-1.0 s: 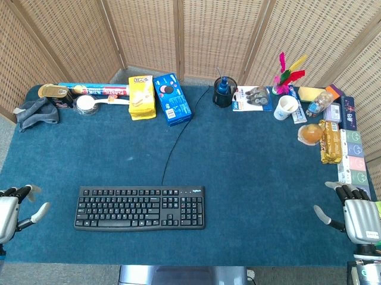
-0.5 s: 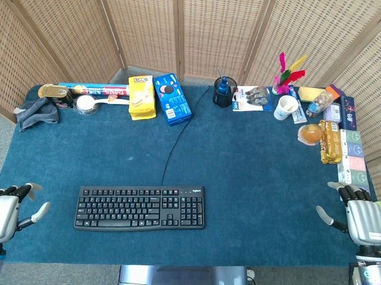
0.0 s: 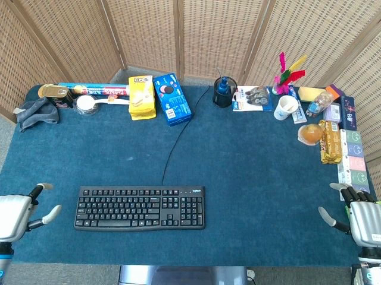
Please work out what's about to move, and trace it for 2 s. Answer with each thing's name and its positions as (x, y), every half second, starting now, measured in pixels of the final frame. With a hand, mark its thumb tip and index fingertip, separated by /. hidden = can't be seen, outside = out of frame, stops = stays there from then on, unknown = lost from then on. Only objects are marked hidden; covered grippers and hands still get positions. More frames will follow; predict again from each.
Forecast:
left hand: (60, 206)/(52, 187) (84, 214)/(76, 198) (101, 215)/(93, 203) (109, 216)/(101, 206) (102, 209)/(94, 196)
right hand: (320, 208)/(330, 185) (321, 208)/(332, 186) (323, 210)/(335, 188) (325, 211)/(336, 189) (326, 210)/(338, 188)

